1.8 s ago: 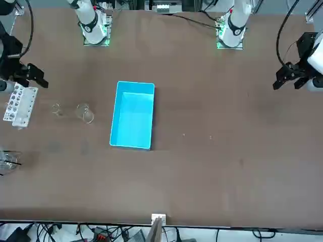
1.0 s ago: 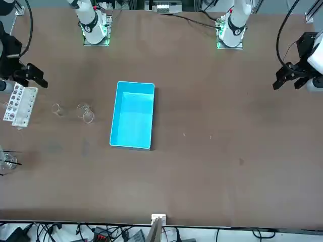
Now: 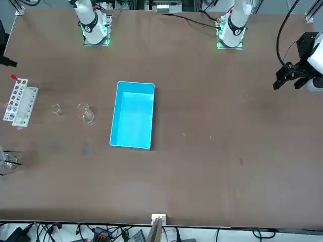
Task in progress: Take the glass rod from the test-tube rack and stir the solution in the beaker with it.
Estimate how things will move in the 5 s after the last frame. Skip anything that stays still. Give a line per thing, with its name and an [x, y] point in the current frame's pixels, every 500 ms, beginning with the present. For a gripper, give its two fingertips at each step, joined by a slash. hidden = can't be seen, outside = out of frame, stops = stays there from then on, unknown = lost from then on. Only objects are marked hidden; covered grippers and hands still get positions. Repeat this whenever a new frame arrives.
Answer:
glass stirring rod: [23, 96] [23, 96] [23, 96] [23, 96] [23, 96] [23, 96] [23, 96] [23, 96] [23, 96] [21, 96] [14, 91]
left gripper: [17, 66]/[0, 64] [15, 82]/[1, 84] [20, 92]/[7, 93] [25, 97]/[13, 95] [23, 95]/[14, 93] [22, 93]/[16, 93] [23, 94]/[19, 94] [22, 94]/[20, 94] [21, 94]/[20, 95] [19, 93]/[17, 95] [10, 87]/[8, 89]

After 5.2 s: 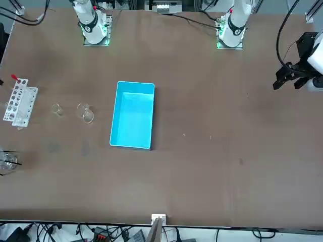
glass stirring rod: [9, 87] [2, 81] [35, 92] [69, 104] [76, 110] [80, 109] [83, 109] [84, 111] [85, 113] [86, 115] [86, 118]
left gripper: [3, 82]/[2, 84] outside [30, 89]/[28, 91] [64, 101]/[63, 103] [72, 107]/[70, 109] [76, 105]/[75, 107] [79, 105]/[78, 107] [82, 107]/[80, 109] [83, 109]/[82, 110] [84, 112]/[83, 114] [84, 115]/[82, 117]

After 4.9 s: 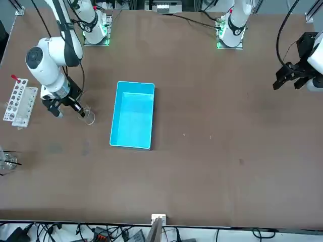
glass stirring rod: [87, 118] [85, 120] [83, 119] [81, 114] [82, 112] [83, 113] [84, 116] [84, 119] [82, 121] [79, 118] [79, 112]
left gripper: [85, 115]/[83, 117] [82, 117]/[80, 118] [79, 116]/[77, 117] [77, 110]/[75, 112] [78, 108]/[77, 109] [81, 109]/[79, 111] [82, 112]/[80, 114] [82, 116]/[80, 118] [78, 117]/[77, 119] [76, 114]/[74, 116] [76, 108]/[74, 110]

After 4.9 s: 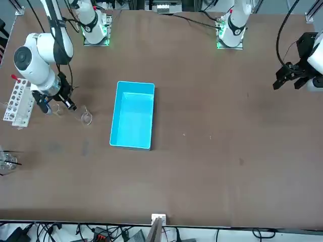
glass stirring rod: [79, 112] [77, 112] [75, 111] [72, 110] [43, 96] [14, 88] [5, 87] [6, 88] [8, 88] [9, 87] [11, 89]
left gripper: [76, 108]/[75, 110] [74, 107]/[72, 109] [71, 107]/[69, 109] [68, 106]/[66, 108] [37, 92]/[35, 94] [16, 86]/[14, 88] outside outside [1, 83]/[0, 85] [3, 82]/[1, 85] [5, 84]/[3, 86]

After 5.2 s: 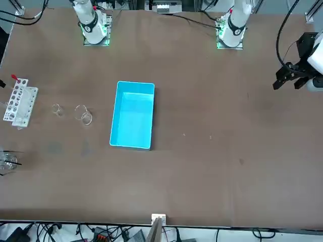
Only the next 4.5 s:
glass stirring rod: [12, 90] [13, 92] [17, 94] [20, 96] [22, 97] stops
left gripper: [6, 85]/[4, 87] [7, 87]/[5, 90] [12, 90]/[10, 92] [17, 93]/[15, 95] [19, 94]/[17, 96] [21, 96]/[19, 98] [27, 95]/[19, 96] [34, 94]/[19, 95] [41, 91]/[21, 91] [49, 84]/[30, 83]

